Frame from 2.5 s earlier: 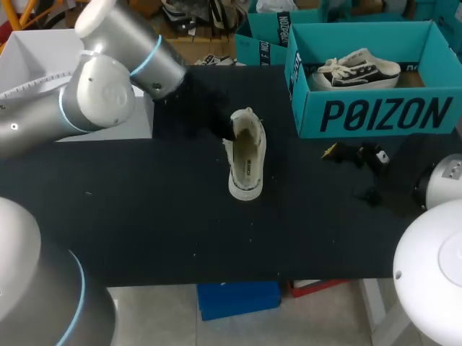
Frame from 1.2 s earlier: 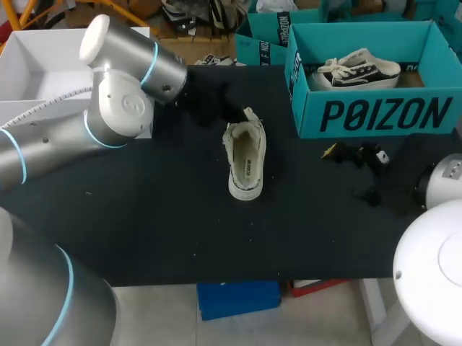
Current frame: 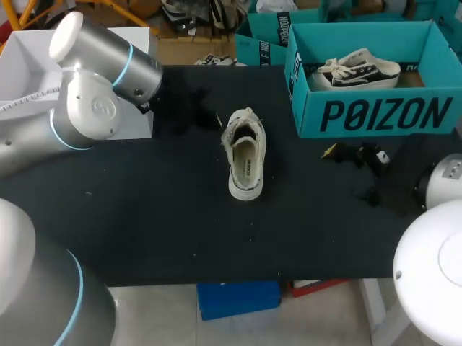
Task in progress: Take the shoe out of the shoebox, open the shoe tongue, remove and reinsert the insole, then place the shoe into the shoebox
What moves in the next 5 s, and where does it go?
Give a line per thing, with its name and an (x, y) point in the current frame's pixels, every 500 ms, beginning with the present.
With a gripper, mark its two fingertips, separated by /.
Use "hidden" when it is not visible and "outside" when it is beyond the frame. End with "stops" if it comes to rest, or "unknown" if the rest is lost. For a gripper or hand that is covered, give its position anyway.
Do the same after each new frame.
black and white canvas shoe: (245, 154) (245, 154) (245, 154) (245, 154) (245, 154) (245, 154) (245, 154) (245, 154) (245, 152) (242, 143) (239, 122)
robot's left gripper: (221, 128)/(221, 128) (208, 131)/(208, 131) (203, 126)/(191, 132) (213, 131)/(199, 136) (229, 139)/(215, 143) (235, 146)/(221, 150) (234, 149)/(219, 153) (239, 152)/(225, 155) (234, 154)/(233, 154) (230, 146)/(229, 147) (227, 125)/(225, 126)

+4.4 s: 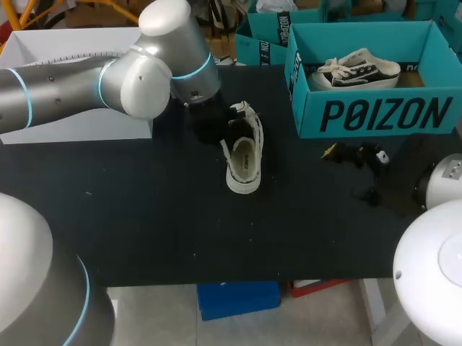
black and white canvas shoe: (243, 147) (239, 126) (232, 105) (226, 94) (221, 83) (204, 52) (152, 31) (102, 39) (64, 61) (68, 58) (68, 57)
robot's left gripper: (231, 149)/(230, 149) (227, 131)/(226, 131) (221, 105)/(220, 106) (211, 96)/(210, 97) (208, 90)/(207, 90) (195, 57)/(194, 58) (147, 35)/(147, 36) (92, 48)/(92, 50) (75, 64)/(75, 65) (81, 58)/(81, 59) (75, 66)/(75, 67)

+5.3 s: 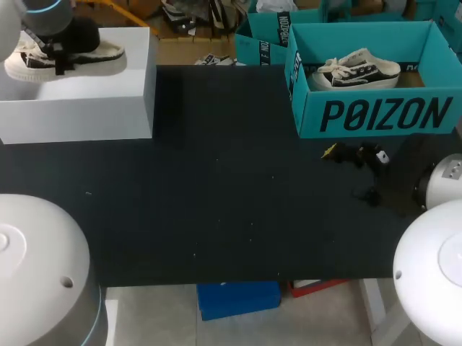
black and white canvas shoe: (66, 59) (63, 62) (63, 62) (63, 65) (63, 77) (65, 88) (67, 96) (69, 104) stops
robot's left gripper: (71, 67)/(71, 68) (67, 71)/(67, 72) (68, 72)/(68, 73) (66, 73)/(66, 74) (68, 86)/(68, 87) (71, 99)/(71, 100) (71, 107)/(71, 108) (70, 100)/(69, 111) (70, 78)/(67, 101) (71, 64)/(70, 85) (79, 70)/(86, 85)

